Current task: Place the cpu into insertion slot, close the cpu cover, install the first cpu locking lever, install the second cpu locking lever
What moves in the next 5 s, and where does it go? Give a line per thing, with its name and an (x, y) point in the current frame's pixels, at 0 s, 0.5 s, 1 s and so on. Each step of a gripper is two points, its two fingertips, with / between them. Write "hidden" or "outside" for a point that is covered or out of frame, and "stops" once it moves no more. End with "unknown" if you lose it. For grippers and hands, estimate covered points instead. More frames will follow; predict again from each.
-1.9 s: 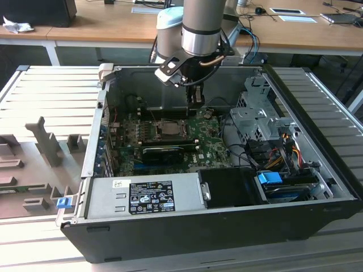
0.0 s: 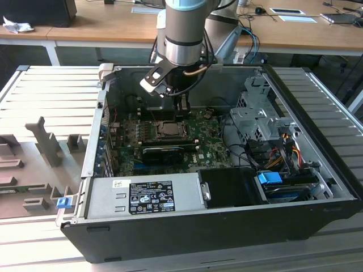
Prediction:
gripper: (180, 126)/(180, 126) (175, 128)/(175, 127) (174, 128)/(174, 128) (173, 128)/(173, 128) (173, 128)/(173, 127) (174, 125)/(173, 125) (174, 123)/(174, 123) (174, 121)/(174, 121) (174, 120)/(174, 120) (174, 118)/(174, 118) (174, 116)/(174, 116)

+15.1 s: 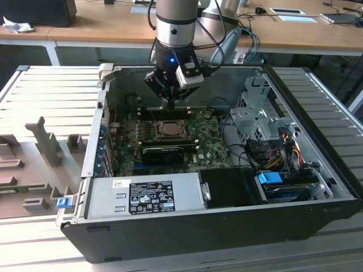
gripper: (173, 115)/(172, 115) (174, 115)/(174, 115) (175, 115)/(175, 115) (165, 116)/(165, 116) (159, 117)/(159, 117) (153, 117)/(153, 118) (147, 118)/(146, 118) (144, 118)/(144, 118) (144, 115)/(143, 115) (145, 113)/(145, 113) (151, 113)/(151, 113)

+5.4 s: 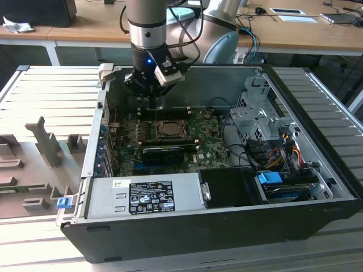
thin metal CPU locking lever: (156, 115) (164, 116) (167, 116) stops
gripper: (154, 113)/(153, 113) (157, 113)/(157, 113) (161, 112)/(160, 112) (163, 115)/(163, 115) (164, 117)/(163, 117) (164, 117)/(163, 117) (164, 117)/(164, 117) (164, 117)/(164, 117) (165, 117)/(165, 117) (167, 117)/(167, 117) (169, 117)/(169, 117)

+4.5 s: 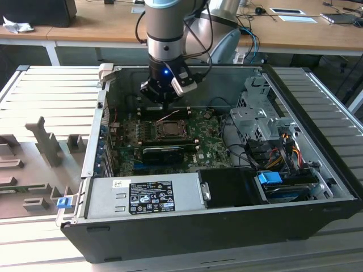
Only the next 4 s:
gripper: (167, 117)/(167, 117) (169, 117)/(169, 117) (171, 118)/(171, 118) (172, 118)/(172, 118) (172, 118)/(172, 118) (173, 118)/(173, 118) stops

